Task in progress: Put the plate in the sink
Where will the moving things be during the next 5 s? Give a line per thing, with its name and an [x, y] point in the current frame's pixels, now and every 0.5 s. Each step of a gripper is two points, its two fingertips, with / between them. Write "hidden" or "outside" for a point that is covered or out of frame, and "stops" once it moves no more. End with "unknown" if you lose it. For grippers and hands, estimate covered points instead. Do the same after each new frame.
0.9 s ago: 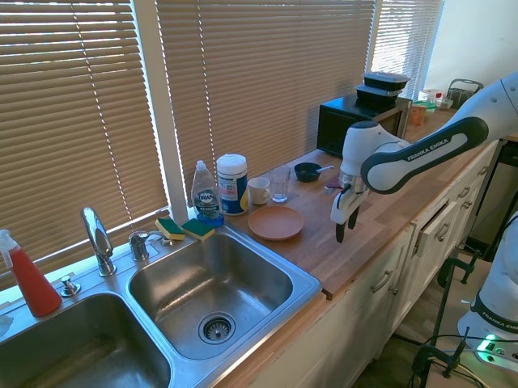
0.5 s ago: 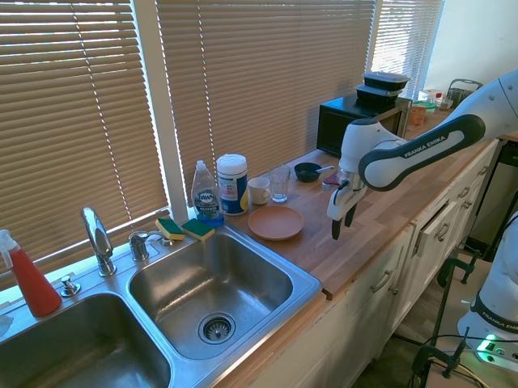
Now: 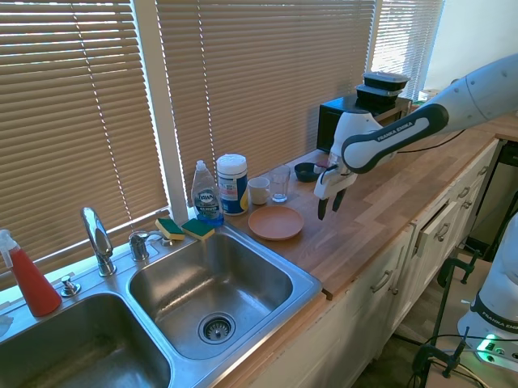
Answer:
pink plate: [276, 222] [276, 222] [276, 222] [276, 222] [276, 222] [272, 218] [269, 215] [261, 219] [231, 257] [203, 302] [199, 323]
gripper: [332, 212]/[319, 220] [308, 207]/[294, 211] [298, 216]/[283, 217] [294, 217]/[280, 218] [293, 218]/[284, 219] [292, 218]/[289, 219] [288, 217]/[288, 217] [278, 209]/[278, 209] [248, 240]/[248, 240] [221, 282]/[221, 282] [216, 301]/[216, 301]

